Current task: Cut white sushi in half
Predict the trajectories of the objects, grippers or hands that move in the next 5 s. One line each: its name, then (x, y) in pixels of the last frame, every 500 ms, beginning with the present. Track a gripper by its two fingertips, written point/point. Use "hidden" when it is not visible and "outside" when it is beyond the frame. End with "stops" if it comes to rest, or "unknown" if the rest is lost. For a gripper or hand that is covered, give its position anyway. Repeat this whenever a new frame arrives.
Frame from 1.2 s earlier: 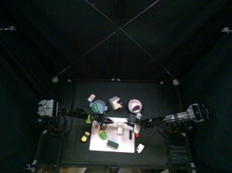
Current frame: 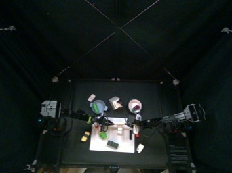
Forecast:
thin cutting blade: (119, 124) (119, 124) (119, 124) (119, 124) (119, 124) (119, 125) (119, 127) (119, 127) (119, 128) stops
left gripper: (114, 124)/(114, 125) (114, 124)/(114, 125) (114, 124)/(114, 125) (114, 124)/(114, 125) (114, 124)/(114, 125) (114, 125)/(114, 126) (114, 126)/(114, 127) (114, 127)/(114, 128) (114, 127)/(114, 128) (115, 128)/(115, 128) (115, 129)/(115, 130)
right gripper: (124, 125)/(124, 124) (124, 125)/(124, 124) (124, 125)/(124, 124) (124, 125)/(124, 124) (124, 125)/(124, 124) (124, 126)/(124, 125) (124, 127)/(124, 126) (124, 128)/(124, 127) (124, 128)/(124, 127) stops

